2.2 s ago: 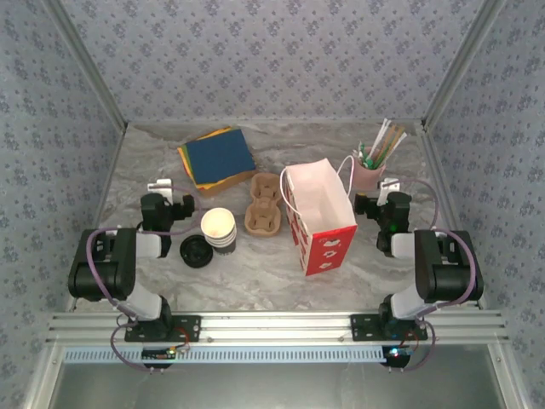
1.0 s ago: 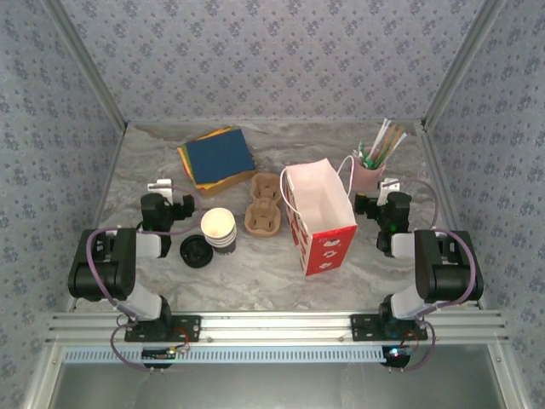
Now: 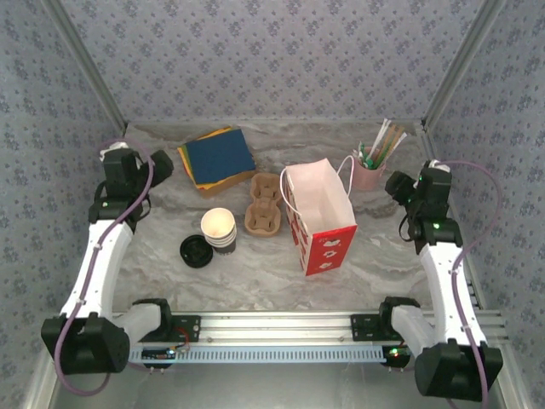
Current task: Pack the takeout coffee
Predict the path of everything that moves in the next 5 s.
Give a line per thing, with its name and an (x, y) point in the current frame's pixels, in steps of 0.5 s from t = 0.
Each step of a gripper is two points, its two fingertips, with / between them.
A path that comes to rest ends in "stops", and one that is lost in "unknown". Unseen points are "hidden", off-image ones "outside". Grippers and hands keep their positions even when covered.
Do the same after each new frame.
red paper bag: (320, 215) (320, 215) (313, 218) (312, 216) (307, 206) (305, 186) (302, 167) (300, 151) stops
robot's left gripper: (134, 176)/(161, 159) (160, 186)/(187, 171) (162, 184)/(189, 170) (165, 185)/(192, 171) (166, 185)/(194, 171) (168, 184)/(195, 170) (172, 184)/(199, 170) (172, 201)/(202, 189) (191, 221)/(209, 217) (198, 227)/(207, 225) (202, 228)/(206, 227)
robot's right gripper: (397, 178)/(416, 189) (356, 239)/(363, 240) (339, 266)/(348, 267) (325, 269)/(342, 269) (316, 252)/(336, 254) (316, 224)/(335, 226) (314, 194)/(332, 196) (306, 202)/(326, 202) (308, 220)/(331, 220) (295, 224)/(325, 220) (284, 227)/(316, 221)

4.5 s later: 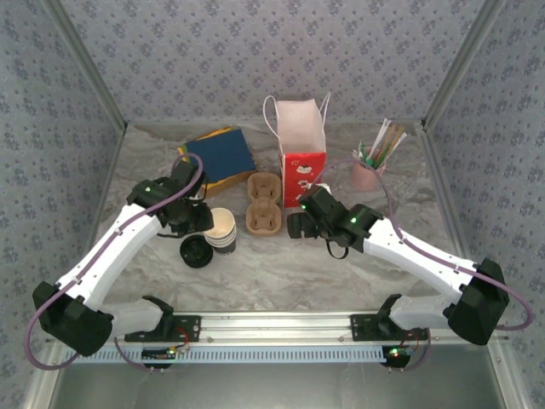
paper coffee cup: (219, 226) (220, 226) (222, 222) (220, 209) (238, 205) (261, 216) (277, 231) (293, 245) stops
robot's left gripper: (198, 227)/(207, 225) (202, 228)/(206, 227) (205, 222)/(205, 222) (203, 210)/(204, 210) (208, 201)/(209, 201) (268, 223)/(269, 223) (279, 237)/(279, 237) (277, 244)/(278, 244) (263, 239)/(279, 240) (202, 214)/(222, 208) (169, 244)/(184, 237)
robot's right gripper: (295, 224)/(325, 220) (284, 227)/(316, 221) (285, 226)/(316, 220) (284, 223)/(315, 217) (298, 209)/(331, 206) (333, 222)/(365, 222) (333, 235)/(364, 235) (330, 238)/(361, 237) (320, 237)/(350, 235) (297, 232)/(327, 226) (276, 226)/(306, 217)

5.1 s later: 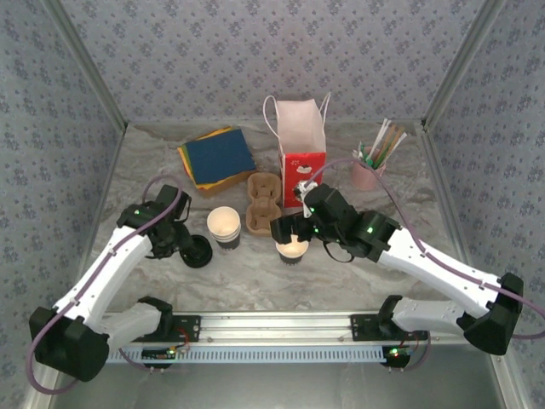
black cup lid: (196, 251) (196, 251) (196, 251) (196, 249) (192, 235) (198, 209) (223, 186) (254, 169) (265, 162) (272, 158) (273, 156)
robot's left gripper: (169, 249)/(183, 242) (178, 258)/(187, 253) (180, 259)/(187, 256) (184, 257)/(184, 257) (181, 249)/(181, 249) (185, 216)/(185, 216) (215, 187)/(215, 187) (254, 176)/(254, 176) (263, 172)/(263, 172) (271, 169)/(271, 169) (272, 168)/(272, 168)
robot's right gripper: (274, 226)/(304, 217) (272, 227)/(302, 217) (272, 227)/(302, 218) (272, 227)/(302, 217) (272, 227)/(302, 218) (266, 209)/(295, 200) (257, 180)/(280, 176) (258, 155)/(270, 161) (273, 152)/(277, 166) (277, 146)/(276, 161) (279, 146)/(278, 162)

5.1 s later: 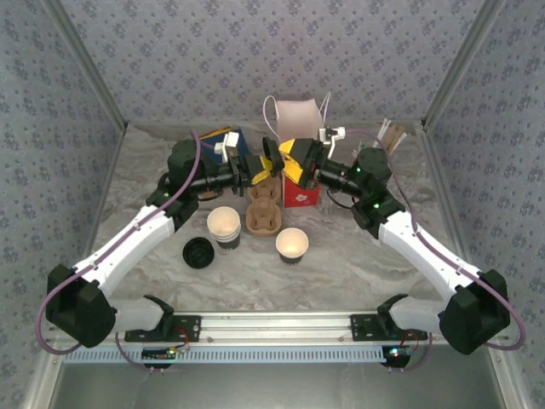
robot's right gripper: (281, 148)/(281, 164) (282, 147)/(279, 164) (276, 150)/(273, 167) (276, 150)/(273, 166) (275, 150)/(272, 166) (277, 151)/(275, 166) (276, 150)/(274, 165) (288, 139)/(284, 154) (289, 139)/(283, 157) (290, 138)/(284, 156) (282, 146)/(276, 163)

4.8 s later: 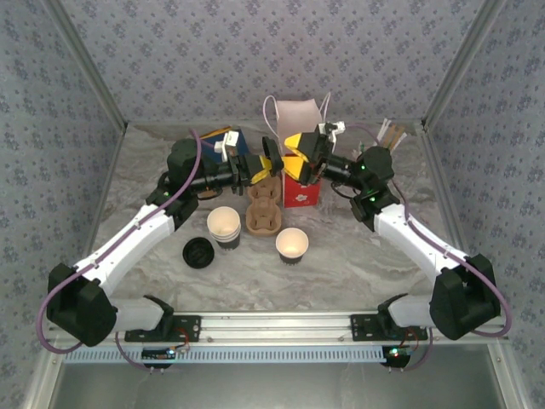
black cup lid: (273, 156) (272, 155) (272, 154) (272, 155) (272, 156) (274, 157) (282, 180) (288, 222) (291, 233) (292, 240) (291, 242)
robot's left gripper: (272, 166)/(272, 166) (272, 165)/(272, 165) (271, 164)/(271, 164) (271, 165)/(271, 165) (271, 167)/(271, 165) (268, 167)/(269, 161) (237, 167)/(240, 157) (215, 188)/(232, 169) (210, 198)/(236, 184) stops
robot's right gripper: (285, 143)/(279, 160) (280, 146)/(274, 164) (277, 147)/(273, 163) (273, 151)/(272, 164) (273, 153)/(272, 165) (276, 153)/(275, 164) (281, 178)/(290, 185) (284, 224)/(302, 219) (284, 239)/(303, 226) (286, 248)/(304, 233) (284, 250)/(302, 235)

